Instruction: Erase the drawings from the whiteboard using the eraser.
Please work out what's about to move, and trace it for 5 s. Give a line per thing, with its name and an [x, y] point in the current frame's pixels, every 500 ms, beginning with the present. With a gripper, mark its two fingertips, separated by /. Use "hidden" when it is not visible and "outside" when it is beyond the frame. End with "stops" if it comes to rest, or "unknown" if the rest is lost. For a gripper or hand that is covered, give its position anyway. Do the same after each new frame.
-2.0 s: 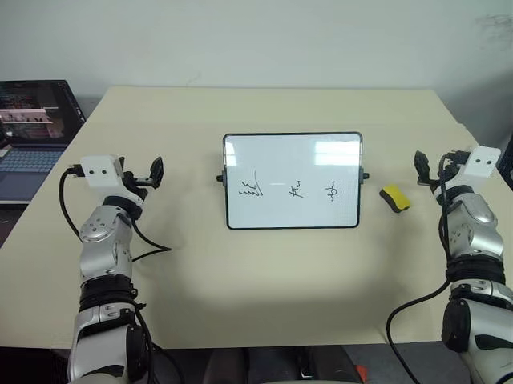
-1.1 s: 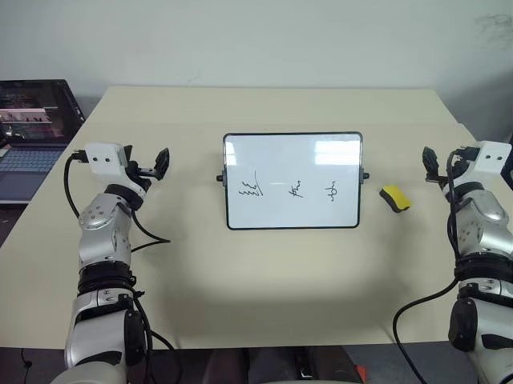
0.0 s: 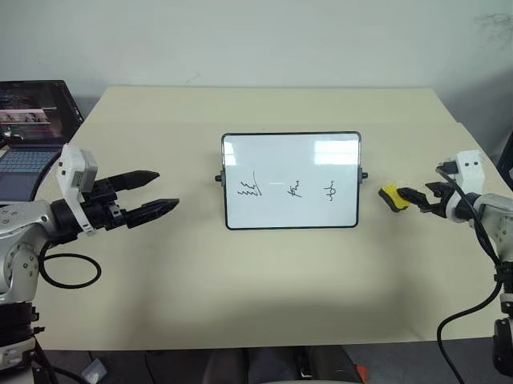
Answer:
yellow and black eraser: [394, 198] [394, 198] [394, 198] [394, 198] [394, 198] [394, 198] [398, 192] [420, 163] [397, 100] [378, 108] [304, 149]
left gripper: [159, 174]/[180, 200] [160, 176]/[180, 202] [158, 177]/[178, 203] [155, 175]/[176, 200] [154, 174]/[176, 198] [154, 174]/[176, 198] [155, 173]/[177, 198] [156, 173]/[178, 198] [158, 174]/[176, 200] [160, 185]/[178, 210] [163, 182]/[181, 208]
right gripper: [397, 190]/[425, 184] [382, 192]/[409, 186] [379, 198]/[401, 190] [376, 200]/[396, 193] [377, 200]/[396, 193] [377, 195]/[394, 189] [388, 191]/[400, 185] [410, 162]/[423, 157] [385, 102]/[404, 90] [368, 113]/[384, 98] [295, 158]/[301, 138]

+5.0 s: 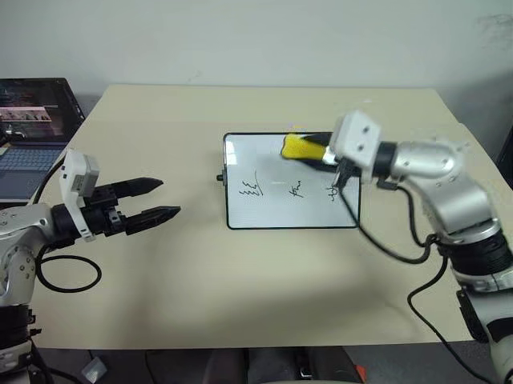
yellow and black eraser: [304, 149] [263, 172] [248, 166] [247, 166] [248, 186] [251, 210] [256, 170] [257, 165] [253, 186] [250, 186] [252, 163]
right gripper: [295, 158]/[301, 138] [255, 180]/[258, 162] [242, 174]/[244, 157] [242, 174]/[243, 157] [243, 193]/[244, 176] [246, 218]/[247, 201] [251, 178]/[252, 161] [252, 173]/[253, 156] [249, 195]/[248, 178] [245, 194]/[245, 178] [248, 171]/[248, 155]

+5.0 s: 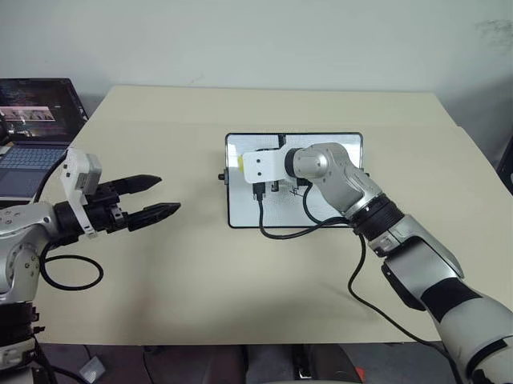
yellow and black eraser: [252, 163] [251, 168] [358, 86] [428, 136] [450, 135] [459, 137] [394, 135] [307, 165] [301, 176] [301, 179] [296, 211]
left gripper: [162, 179]/[181, 204] [164, 178]/[184, 203] [172, 175]/[191, 202] [174, 188]/[191, 216] [175, 187]/[192, 215] [176, 186]/[194, 213] [180, 181]/[198, 208] [184, 180]/[203, 207] [185, 181]/[204, 208] [184, 184]/[202, 210] [181, 184]/[199, 210]
right gripper: [248, 171]/[248, 155] [243, 176]/[247, 158] [347, 90]/[366, 78] [418, 136]/[438, 132] [439, 133]/[459, 133] [448, 134]/[468, 136] [384, 136]/[402, 128] [298, 171]/[309, 155] [294, 182]/[304, 167] [294, 186]/[302, 170] [290, 217]/[297, 202]

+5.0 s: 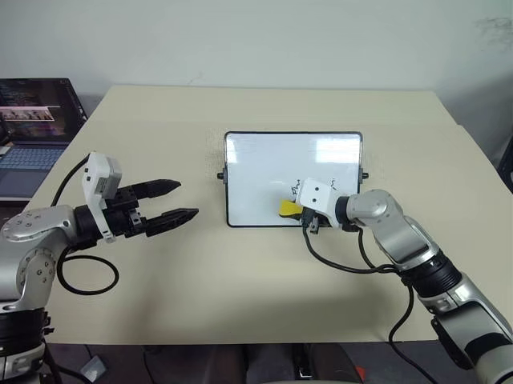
yellow and black eraser: [296, 211] [313, 166] [309, 204] [311, 201] [309, 185] [307, 195] [316, 195] [322, 192] [304, 179] [344, 136] [441, 132]
left gripper: [181, 184]/[199, 210] [180, 181]/[198, 208] [180, 179]/[197, 206] [182, 176]/[199, 203] [184, 175]/[201, 202] [185, 174]/[203, 201] [185, 174]/[204, 200] stops
right gripper: [290, 217]/[297, 202] [307, 173]/[314, 158] [305, 210]/[310, 195] [307, 209]/[311, 193] [304, 192]/[308, 176] [302, 202]/[306, 186] [311, 203]/[315, 187] [317, 199]/[321, 183] [299, 186]/[304, 170] [336, 143]/[347, 127] [431, 132]/[449, 131]

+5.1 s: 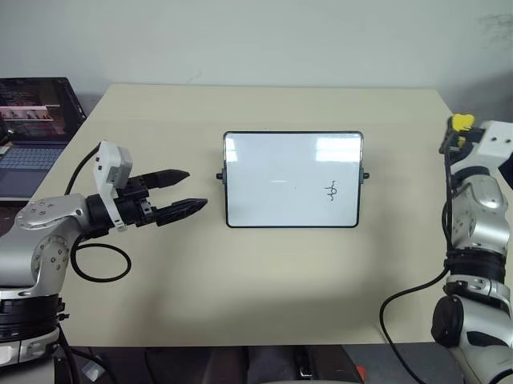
yellow and black eraser: [460, 131] [457, 151] [434, 135] [368, 138] [334, 156] [325, 158] [327, 166] [328, 189] [329, 192] [329, 180] [324, 204]
right gripper: [450, 130]/[469, 131] [448, 149]/[467, 151] [424, 135]/[444, 133] [358, 142]/[376, 132] [325, 160]/[342, 149] [317, 161]/[333, 152] [319, 169]/[335, 160] [319, 192]/[335, 183] [321, 195]/[336, 184] [322, 184]/[335, 173] [317, 208]/[330, 197]

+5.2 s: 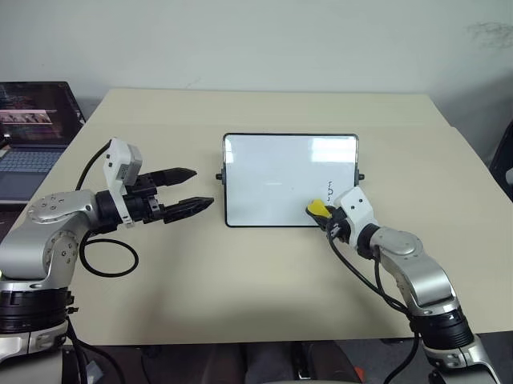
yellow and black eraser: [321, 214] [342, 174] [337, 188] [325, 217] [346, 190] [342, 200] [334, 213] [391, 179] [414, 170] [404, 185] [396, 197]
right gripper: [315, 218]/[328, 206] [335, 178]/[348, 167] [330, 192]/[344, 181] [318, 221]/[331, 209] [340, 195]/[352, 183] [336, 205]/[347, 192] [328, 219]/[338, 205] [383, 182]/[398, 172] [409, 159]/[431, 152] [405, 152]/[434, 149] [402, 147]/[436, 146]

